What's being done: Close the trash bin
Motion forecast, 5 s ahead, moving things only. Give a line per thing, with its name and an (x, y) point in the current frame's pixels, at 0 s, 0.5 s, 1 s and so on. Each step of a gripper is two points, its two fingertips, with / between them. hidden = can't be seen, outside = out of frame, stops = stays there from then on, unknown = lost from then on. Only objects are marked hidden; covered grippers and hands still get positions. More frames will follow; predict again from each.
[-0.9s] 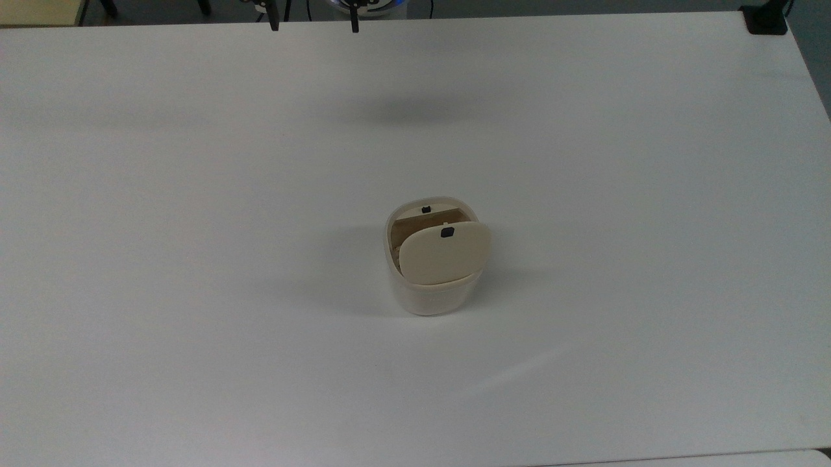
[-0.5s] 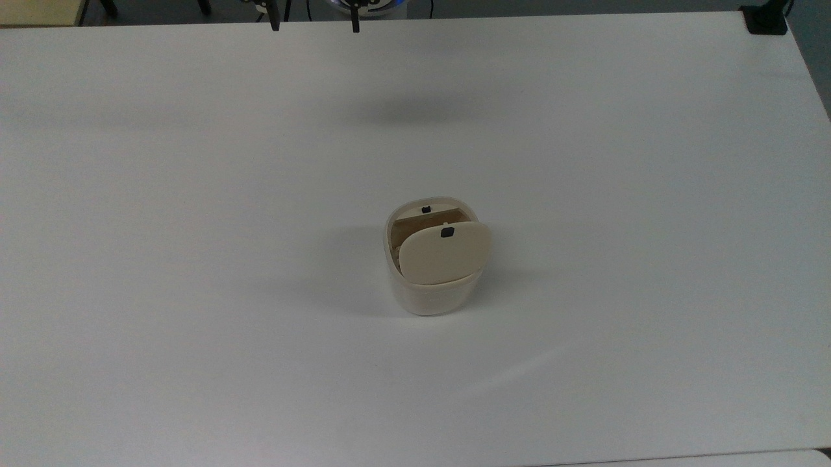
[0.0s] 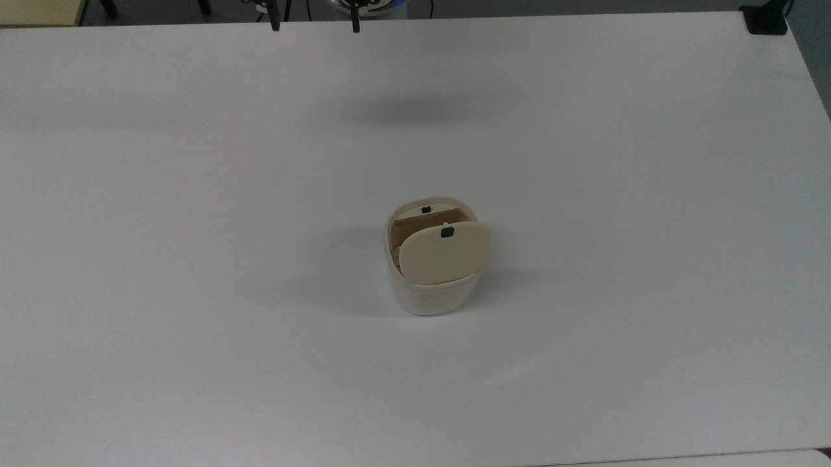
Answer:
gripper: (282, 30)/(354, 31) (284, 48)/(353, 40) (359, 105)/(370, 105) (415, 168)/(416, 168) (454, 229)/(455, 229) (459, 245)/(460, 245) (439, 238)/(439, 238) (424, 208)/(425, 209) (423, 209)/(423, 210) (422, 211)/(423, 211) (389, 138)/(393, 140)

